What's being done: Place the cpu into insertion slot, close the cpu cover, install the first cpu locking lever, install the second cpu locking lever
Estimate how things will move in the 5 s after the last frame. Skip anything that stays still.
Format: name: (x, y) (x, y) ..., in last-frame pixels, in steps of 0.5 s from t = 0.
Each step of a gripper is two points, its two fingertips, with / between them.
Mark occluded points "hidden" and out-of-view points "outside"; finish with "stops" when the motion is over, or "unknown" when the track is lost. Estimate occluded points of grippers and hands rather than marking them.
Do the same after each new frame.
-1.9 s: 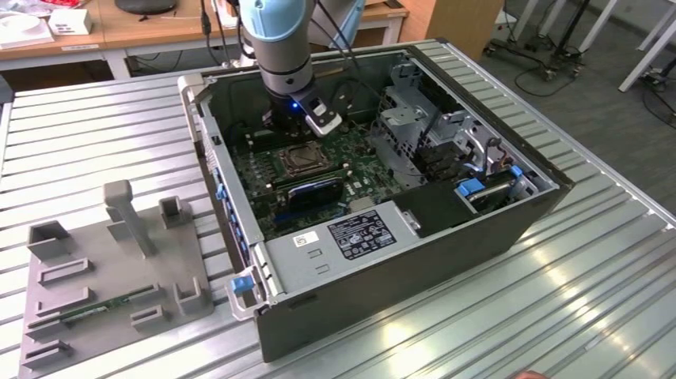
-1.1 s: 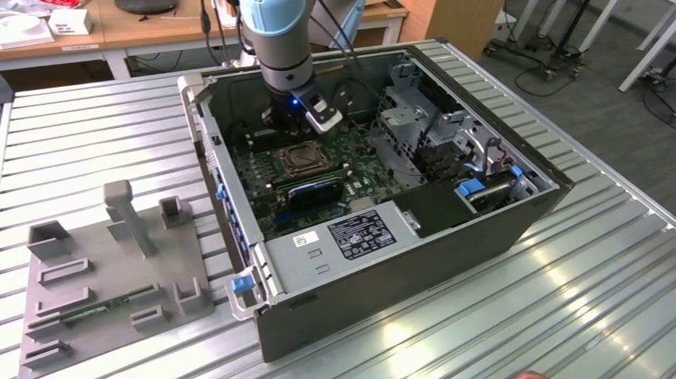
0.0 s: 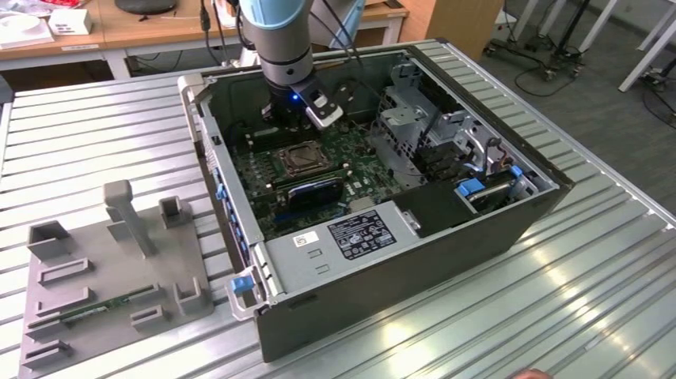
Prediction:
gripper: (304, 136)/(303, 136) (303, 136)/(303, 136) (302, 137)/(302, 137) (297, 141)/(297, 141) (293, 144)/(293, 144) (293, 144)/(293, 144) (294, 148)/(293, 148) (295, 151)/(294, 151) (295, 150)/(295, 150) (299, 150)/(299, 150) (302, 151)/(302, 151)

